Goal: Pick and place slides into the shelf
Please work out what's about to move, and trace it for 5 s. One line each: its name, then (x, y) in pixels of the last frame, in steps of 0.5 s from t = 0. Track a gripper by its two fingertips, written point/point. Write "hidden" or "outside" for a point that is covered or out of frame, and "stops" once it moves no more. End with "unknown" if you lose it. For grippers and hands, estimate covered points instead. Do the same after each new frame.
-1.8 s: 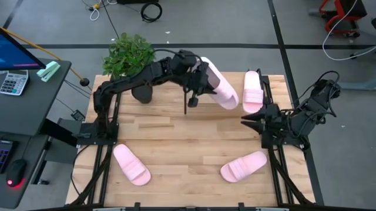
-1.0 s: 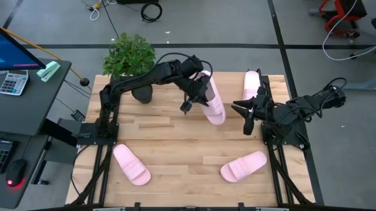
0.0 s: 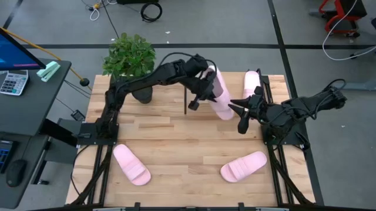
pink slide sandal: (219, 93) (226, 50) (233, 64) (230, 83) (228, 98) (221, 97) (221, 96) (221, 94) (223, 87) (224, 80) (227, 75)
robot's left gripper: (217, 100)/(217, 100) (230, 61)/(230, 62) (238, 73)/(238, 74) (232, 92)/(232, 93) (224, 102)/(223, 102) (218, 97)/(218, 97) (218, 94)/(218, 95) (218, 94)/(218, 94) (218, 95)/(218, 95) (222, 90)/(221, 93) (228, 72)/(227, 77)
robot's right gripper: (229, 105)/(231, 101) (245, 98)/(246, 94) (261, 88)/(262, 84) (261, 93)/(263, 89) (251, 118)/(249, 111) (243, 110)/(242, 103) (240, 116)/(237, 110) (234, 116)/(231, 111) (229, 111)/(228, 110) (230, 105)/(229, 104) (234, 101)/(234, 99)

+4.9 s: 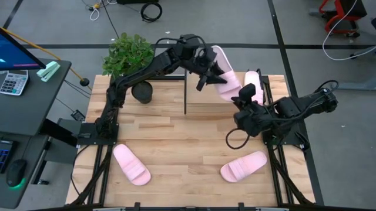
pink slide sandal: (225, 74) (234, 79) (238, 80) (235, 81) (234, 82) (238, 78) (239, 76) (237, 78) (232, 83) (232, 85) (232, 89)
robot's left gripper: (228, 76)/(226, 81) (230, 66)/(230, 72) (229, 74)/(228, 79) (219, 77)/(218, 79) (226, 74)/(226, 74) (221, 35)/(221, 35) (211, 48)/(211, 48) (178, 62)/(178, 62) (163, 67)/(163, 68) stops
robot's right gripper: (233, 100)/(233, 99) (239, 99)/(239, 97) (240, 93)/(240, 91) (233, 93)/(233, 91) (232, 95)/(232, 93) (239, 89)/(239, 88) (240, 89)/(240, 87) (238, 90)/(238, 88) (232, 94)/(232, 93) (231, 98)/(231, 96) (230, 105)/(231, 103)

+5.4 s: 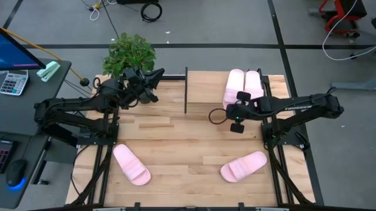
robot's right gripper: (231, 112)/(232, 111) (234, 110)/(234, 108) (236, 112)/(236, 109) (239, 115)/(240, 110) (240, 109)/(241, 103) (238, 111)/(239, 105) (231, 117)/(232, 110) (229, 115)/(230, 109) (230, 112)/(231, 107) (235, 112)/(235, 109) (236, 114)/(236, 110)

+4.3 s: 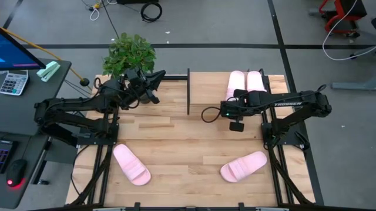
robot's left gripper: (166, 71)/(166, 71) (165, 71)/(166, 72) (165, 71)/(166, 72) (167, 73)/(167, 74) (176, 86)/(176, 88) (185, 104)/(186, 106) (185, 114)/(186, 116) (182, 124)/(183, 126) (180, 127)/(181, 130) stops
robot's right gripper: (233, 112)/(233, 109) (235, 113)/(235, 110) (238, 113)/(239, 108) (245, 126)/(247, 121) (253, 148)/(256, 144) (254, 165)/(257, 161) (252, 166)/(254, 162) (250, 167)/(253, 164) (244, 166)/(248, 164) (240, 161)/(244, 160) (237, 166)/(240, 164)

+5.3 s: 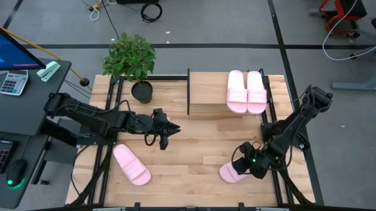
pink slide sandal: (242, 168) (238, 152) (233, 137) (229, 121) (220, 108) (213, 98) (211, 97) (210, 98) (210, 98) (208, 96) (206, 88)
robot's left gripper: (180, 127)/(181, 130) (180, 127)/(181, 130) (180, 127)/(181, 130) (180, 128)/(181, 130) (182, 122)/(183, 124) (185, 109)/(186, 112) (191, 110)/(194, 114) (191, 106)/(193, 108) stops
robot's right gripper: (236, 166)/(236, 166) (228, 164)/(228, 163) (228, 143)/(228, 142) (227, 128)/(227, 127) (217, 111)/(217, 111) (211, 101)/(211, 101) (210, 101)/(210, 100) (208, 103)/(208, 103) (206, 102)/(206, 102) (206, 104)/(207, 96) (216, 87)/(221, 76)

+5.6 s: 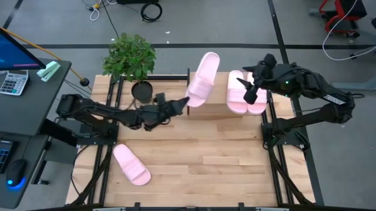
pink slide sandal: (203, 80) (211, 77) (214, 91) (215, 90) (214, 86) (218, 85) (222, 86) (221, 91) stops
robot's left gripper: (189, 99)/(190, 99) (203, 97)/(204, 97) (207, 107)/(207, 106) (207, 107)/(207, 106) (204, 100)/(205, 99) (218, 99)/(219, 98) (218, 104)/(219, 104) (213, 107)/(215, 107) stops
robot's right gripper: (237, 78)/(242, 68) (241, 81)/(246, 71) (243, 84)/(248, 75) (241, 101)/(244, 92) (249, 108)/(251, 98) (259, 105)/(260, 95) (261, 104)/(262, 94) (261, 108)/(261, 97) (257, 109)/(257, 99) stops

